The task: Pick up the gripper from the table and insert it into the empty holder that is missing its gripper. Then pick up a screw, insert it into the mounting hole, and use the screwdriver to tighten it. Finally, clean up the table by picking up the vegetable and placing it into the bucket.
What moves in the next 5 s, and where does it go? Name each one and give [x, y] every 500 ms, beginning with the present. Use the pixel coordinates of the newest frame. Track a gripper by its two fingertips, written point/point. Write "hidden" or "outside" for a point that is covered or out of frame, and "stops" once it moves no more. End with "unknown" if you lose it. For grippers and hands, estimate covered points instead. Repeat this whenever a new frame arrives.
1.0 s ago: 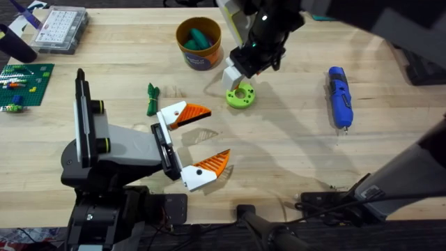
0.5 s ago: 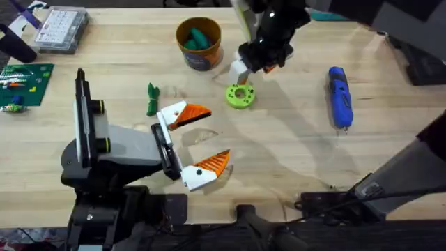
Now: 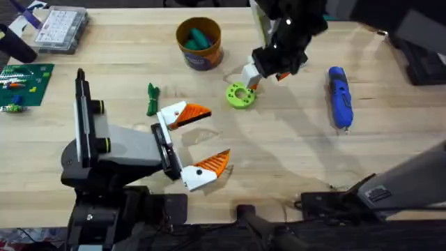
robot's right gripper: [254, 87]/[276, 79] [256, 93]/[278, 86] [250, 90]/[272, 83] [244, 93]/[264, 85] [243, 95]/[262, 88] [244, 95]/[259, 89] [248, 93]/[256, 90] [247, 91]/[256, 87] [249, 93]/[257, 90] [251, 93]/[255, 91] [254, 91]/[254, 91]

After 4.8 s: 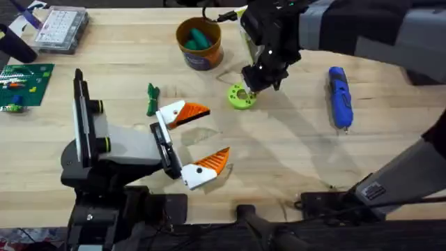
lime green ring with holes: [242, 96] [242, 92] [242, 87] [242, 87] [243, 92] [243, 96] stops
robot's right gripper: [254, 91]/[254, 91] [254, 91]/[254, 91] [256, 74]/[256, 74] [257, 87]/[257, 87] [255, 84]/[255, 84] [260, 84]/[260, 84] [263, 48]/[263, 48] [239, 41]/[239, 41] [208, 68]/[208, 68] [196, 78]/[196, 78] [191, 88]/[191, 88]

